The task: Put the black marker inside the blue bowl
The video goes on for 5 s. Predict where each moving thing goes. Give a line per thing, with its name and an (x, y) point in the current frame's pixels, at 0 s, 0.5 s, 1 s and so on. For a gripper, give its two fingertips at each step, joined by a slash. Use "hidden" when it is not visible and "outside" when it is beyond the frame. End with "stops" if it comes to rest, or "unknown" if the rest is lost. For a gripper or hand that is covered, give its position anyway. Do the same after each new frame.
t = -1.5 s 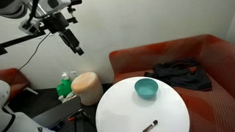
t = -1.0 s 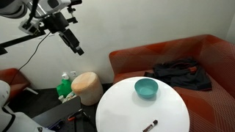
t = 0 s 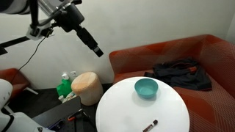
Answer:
gripper: (102, 54)/(96, 49) (123, 75)/(115, 65) (134, 99)/(126, 85) (134, 110)/(127, 95) (135, 113)/(128, 98) (149, 130)/(140, 113) outside/(146, 121) outside/(144, 120) outside/(141, 123) stops

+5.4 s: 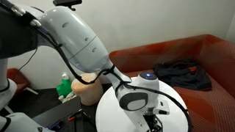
black marker: hidden hidden (152, 128) (153, 115) (145, 100) (136, 90) (133, 87) (134, 88) (138, 87) (142, 85) (146, 87)
gripper: outside/(143, 125) outside/(147, 130) outside/(149, 130) (155, 118)/(152, 116) (147, 102)/(144, 100) (137, 90)/(134, 89) (134, 87)/(132, 86) (137, 87)/(134, 87) (141, 86)/(138, 86) (145, 85)/(142, 85) (146, 88)/(142, 88)

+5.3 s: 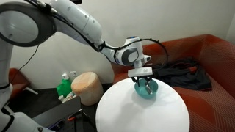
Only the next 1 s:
gripper: (148, 85)/(140, 86) (148, 74)/(135, 77) (142, 73)/(129, 75)

